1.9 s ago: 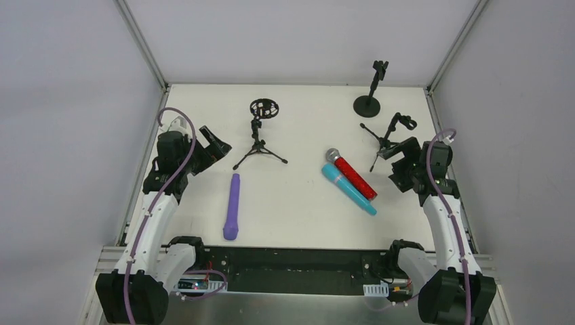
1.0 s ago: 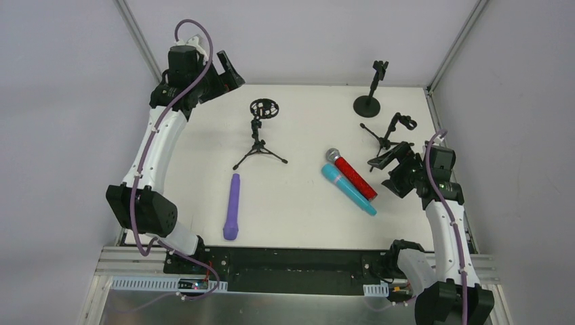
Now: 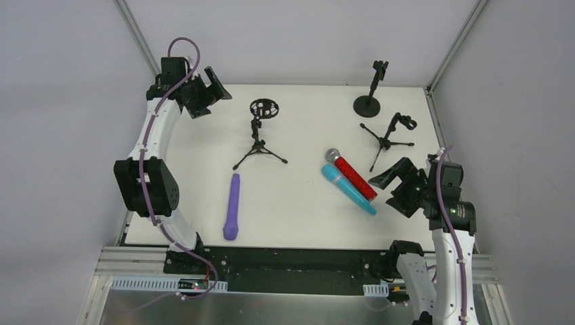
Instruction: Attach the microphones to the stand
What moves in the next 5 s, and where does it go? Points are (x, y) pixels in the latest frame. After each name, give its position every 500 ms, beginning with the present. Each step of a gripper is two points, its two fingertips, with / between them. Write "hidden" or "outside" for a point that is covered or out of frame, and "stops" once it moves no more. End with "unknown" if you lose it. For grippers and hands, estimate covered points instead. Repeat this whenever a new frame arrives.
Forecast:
black tripod stand with ring mount: (261, 134) (261, 134) (261, 134) (261, 134) (261, 134) (263, 133) (271, 138) (277, 141) (280, 144) (285, 154) (291, 159)
robot's left gripper: (211, 110)/(231, 96) (207, 100)/(227, 87) (237, 110)/(261, 104) (244, 118)/(270, 121) (256, 125)/(267, 128) (259, 124)/(267, 126) (266, 128)/(275, 130) (275, 136)/(284, 138) (278, 138)/(287, 141) (285, 147)/(294, 150) (290, 153)/(299, 157)
robot's right gripper: (371, 181)/(387, 200) (369, 179)/(385, 198) (358, 168)/(373, 185) (341, 170)/(360, 185) (339, 169)/(357, 183) (339, 168)/(358, 182) (342, 167)/(362, 180) (342, 168)/(363, 181) stops

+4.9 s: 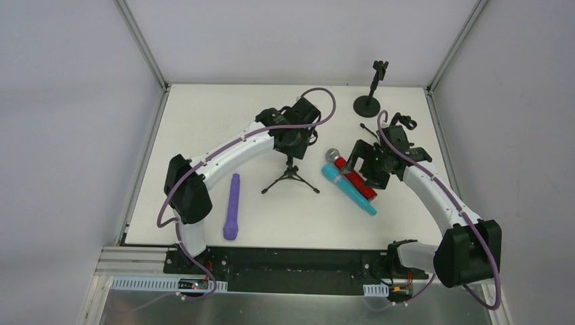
red microphone with silver head: (351, 174) (351, 174) (351, 174) (351, 174) (351, 174) (351, 174) (351, 174) (351, 174) (352, 169) (353, 162) (355, 159)
robot's left gripper: (290, 152)/(299, 156) (280, 141)/(307, 152) (261, 120)/(288, 125) (229, 113)/(249, 101) (230, 119)/(248, 105) (235, 117)/(254, 105) (244, 114)/(265, 107) (248, 116)/(270, 109) (250, 117)/(272, 111) stops
robot's right gripper: (342, 172)/(363, 184) (342, 173)/(364, 184) (334, 167)/(358, 175) (325, 159)/(350, 164) (316, 151)/(343, 153) (323, 156)/(350, 158) (344, 169)/(370, 173) (342, 173)/(366, 177) (343, 170)/(361, 173) (349, 164)/(358, 168) (345, 158)/(365, 167)

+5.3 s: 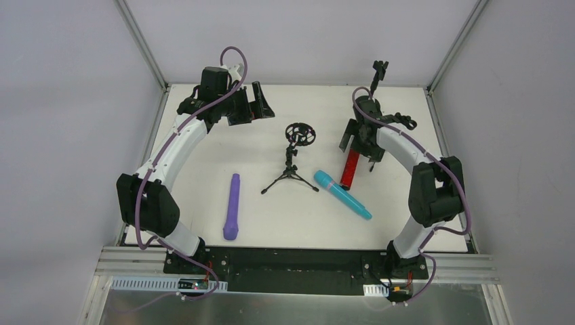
red microphone with silver head: (354, 158) (354, 158) (354, 158) (355, 158) (356, 156) (357, 153) (354, 143) (351, 144) (349, 148) (341, 142) (329, 125)
turquoise microphone: (342, 195) (342, 194) (342, 194) (342, 194) (342, 195) (341, 197) (342, 195) (346, 191) (350, 187) (357, 183) (362, 179)
robot's right gripper: (346, 151)/(370, 159) (345, 155)/(369, 161) (346, 157)/(366, 161) (350, 155)/(363, 158) (350, 155)/(359, 157) (353, 146)/(362, 149) (348, 133)/(357, 137) (350, 135)/(358, 134) (340, 142)/(348, 137) (332, 137)/(338, 132) (322, 124)/(327, 118)

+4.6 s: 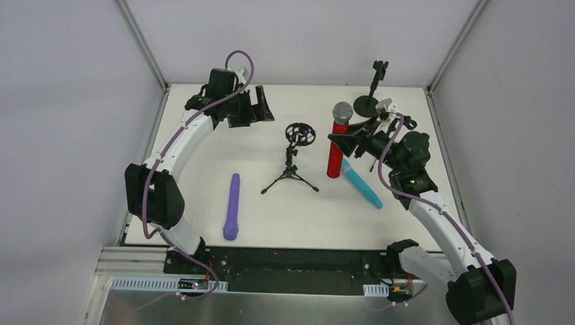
red microphone with silver head: (339, 139) (325, 120) (317, 106) (312, 99) (308, 100) (309, 102) (310, 103) (311, 104) (310, 105) stops
turquoise microphone: (358, 181) (363, 178) (367, 175) stops
robot's right gripper: (329, 134)/(336, 128) (318, 117)/(323, 111) (304, 102)/(309, 95) (304, 95)/(309, 86) (300, 95)/(306, 87) (301, 98)/(307, 91) (302, 99)/(308, 92) (303, 101)/(308, 93) (302, 102)/(308, 95) (299, 99)/(305, 93) (297, 100)/(304, 93)

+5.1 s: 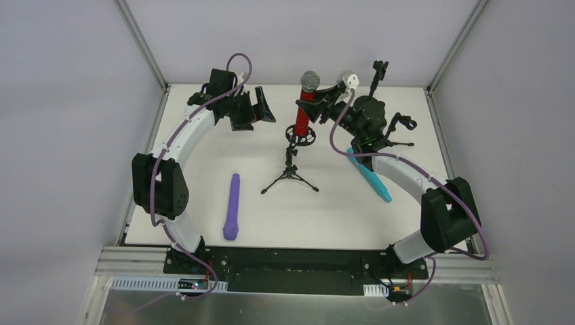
red microphone with silver head: (306, 102) (305, 102) (304, 108) (307, 112) (308, 116) (308, 119) stops
robot's left gripper: (255, 127)/(276, 119) (256, 127)/(276, 119) (256, 127)/(276, 119) (256, 127)/(276, 119) (256, 127)/(276, 119) (256, 127)/(276, 119) (256, 128)/(277, 120) (256, 128)/(276, 120) (254, 124)/(274, 116) (254, 115)/(276, 111) (274, 125)/(297, 131)
robot's right gripper: (297, 100)/(304, 93) (297, 101)/(304, 94) (295, 105)/(302, 99) (299, 108)/(305, 101) (299, 117)/(306, 112) (299, 117)/(306, 112) (296, 120)/(307, 110) (297, 125)/(314, 112) (311, 137)/(330, 125) (334, 151)/(356, 153) (346, 162)/(366, 173)

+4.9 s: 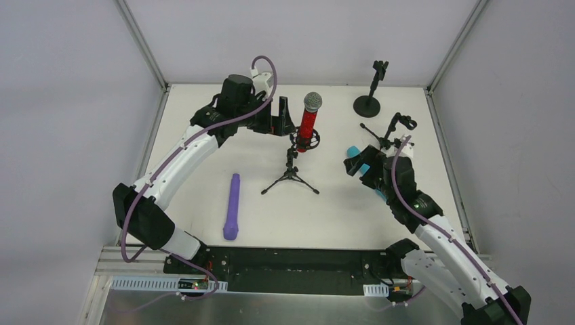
robot's left gripper: (273, 124)/(296, 129) (284, 134)/(307, 148) (285, 145)/(303, 157) (287, 151)/(296, 157) (289, 151)/(297, 156) (289, 151)/(297, 157) (289, 152)/(297, 158) (289, 153)/(297, 158) (289, 153)/(297, 158) (286, 148)/(294, 153) (286, 148)/(294, 153)
robot's right gripper: (346, 160)/(366, 171) (341, 171)/(362, 182) (343, 171)/(364, 182) (343, 171)/(364, 183) (341, 171)/(362, 181) (324, 169)/(343, 171) (299, 175)/(318, 167) (284, 178)/(303, 168) (276, 164)/(290, 157) (279, 159)/(283, 157) (279, 159)/(283, 157)

